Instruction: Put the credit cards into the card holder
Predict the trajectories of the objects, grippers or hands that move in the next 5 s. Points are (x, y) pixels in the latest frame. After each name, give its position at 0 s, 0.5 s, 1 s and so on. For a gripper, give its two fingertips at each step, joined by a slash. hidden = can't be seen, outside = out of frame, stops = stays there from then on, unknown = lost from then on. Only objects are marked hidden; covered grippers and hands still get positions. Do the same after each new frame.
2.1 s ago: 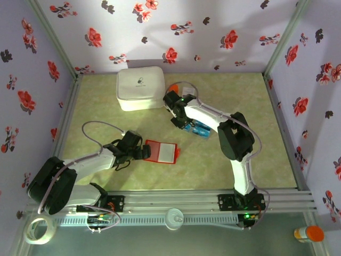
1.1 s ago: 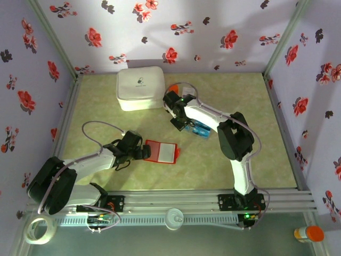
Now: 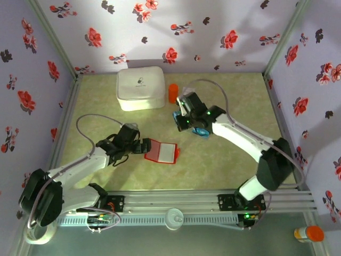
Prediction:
blue credit card: (177, 118) (179, 133) (170, 140) (165, 146) (164, 145) (163, 146) (162, 147) (162, 148) (162, 149) (162, 150) (161, 152)
robot's left gripper: (129, 144)/(147, 144) (133, 143)/(152, 145) (131, 144)/(149, 147) (127, 150)/(146, 153) (127, 152)/(146, 154) (127, 153)/(145, 154) stops
robot's right gripper: (180, 121)/(180, 121) (183, 135)/(183, 135) (173, 143)/(173, 143) (169, 148)/(170, 148) (167, 147)/(167, 147) (167, 149)/(167, 149) (166, 149)/(167, 149) (166, 150)/(166, 150) (166, 150)/(166, 150) (166, 153)/(166, 153) (165, 154)/(166, 154)

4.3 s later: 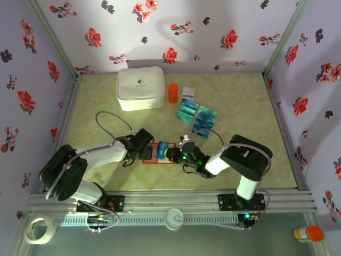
blue credit card: (162, 150) (162, 151) (161, 152) (161, 154) (158, 154) (156, 153) (156, 153) (153, 153) stops
robot's left gripper: (128, 151)/(147, 152) (128, 151)/(147, 152) (129, 151)/(147, 152) (129, 151)/(147, 152) (129, 151)/(147, 152) (123, 151)/(142, 148) (121, 156)/(140, 152) stops
robot's right gripper: (166, 152)/(166, 152) (165, 154)/(166, 154) (165, 154)/(166, 155) (165, 155)/(165, 155) (162, 155)/(162, 155) (160, 154)/(166, 154) (160, 152)/(163, 152) (157, 152)/(159, 152) (154, 151)/(156, 151) (157, 151)/(158, 151) (157, 152)/(158, 152)

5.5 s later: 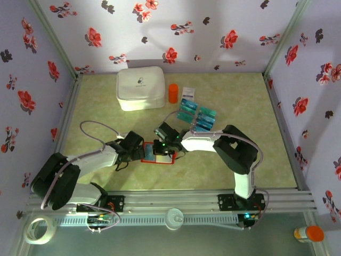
blue credit card: (150, 153) (151, 152) (151, 152) (154, 152) (157, 151) (157, 151) hidden hidden hidden hidden hidden
red card holder: (158, 153) (158, 153) (159, 153) (162, 153) stops
robot's left gripper: (121, 156)/(139, 152) (121, 155)/(139, 151) (117, 149)/(136, 144) (123, 145)/(141, 140) (141, 142)/(160, 140) (148, 147)/(167, 146) (148, 151)/(166, 151) (148, 151)/(166, 151) (148, 153)/(166, 153) (149, 153)/(163, 153) (149, 153)/(163, 153)
robot's right gripper: (155, 152)/(156, 152) (163, 144)/(171, 144) (174, 150)/(180, 150) (184, 150)/(186, 150) (186, 142)/(188, 143) (178, 143)/(179, 144) (177, 144)/(177, 144) (172, 144)/(173, 144) (172, 144)/(172, 144) (170, 144)/(173, 144) (169, 142)/(175, 143)

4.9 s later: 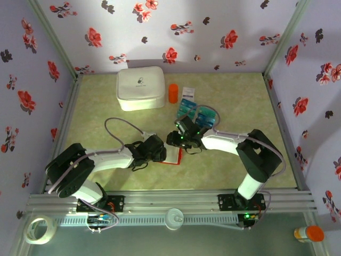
robot's left gripper: (149, 153)/(163, 153) (149, 153)/(163, 153) (146, 149)/(164, 148) (130, 144)/(148, 140) (131, 145)/(148, 142) (142, 148)/(160, 147) (148, 151)/(166, 153) (148, 153)/(166, 155) (148, 153)/(162, 155) stops
robot's right gripper: (169, 141)/(176, 143) (166, 143)/(172, 144) (161, 141)/(168, 143) (152, 142)/(159, 143) (161, 139)/(167, 140) (175, 144)/(175, 144) (174, 147)/(174, 147) (171, 146)/(171, 147) (167, 145)/(173, 146) (167, 145)/(175, 146) (164, 144)/(171, 145)

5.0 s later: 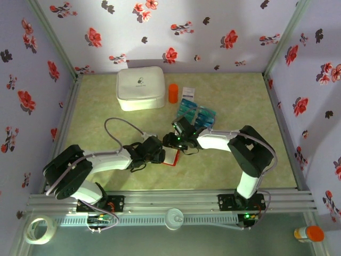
robot's left gripper: (149, 153)/(162, 154) (149, 153)/(162, 154) (149, 153)/(162, 154) (150, 152)/(163, 153) (148, 150)/(162, 151) (143, 148)/(159, 148) (135, 143)/(151, 142) (131, 143)/(147, 141) (129, 147)/(144, 145) (128, 149)/(144, 147) (130, 152)/(146, 150)
robot's right gripper: (164, 144)/(171, 145) (164, 144)/(169, 145) (162, 143)/(168, 145) (162, 143)/(169, 145) (162, 143)/(169, 145) (162, 143)/(169, 146) (156, 145)/(163, 147) (151, 145)/(159, 147) (149, 143)/(157, 146) (147, 141)/(155, 144) (146, 139)/(153, 143)

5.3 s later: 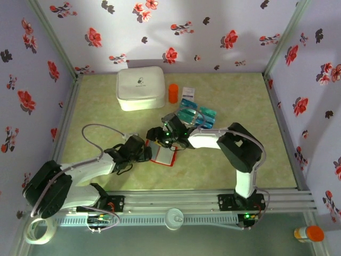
robot's right gripper: (148, 137)/(155, 141) (168, 141)/(178, 142) (176, 153)/(181, 152) (186, 152)/(186, 152) (186, 143)/(193, 144) (176, 143)/(176, 143) (162, 148)/(163, 148) (161, 147)/(161, 148) (160, 147)/(161, 147) (174, 126)/(181, 127) (195, 128)/(203, 126)

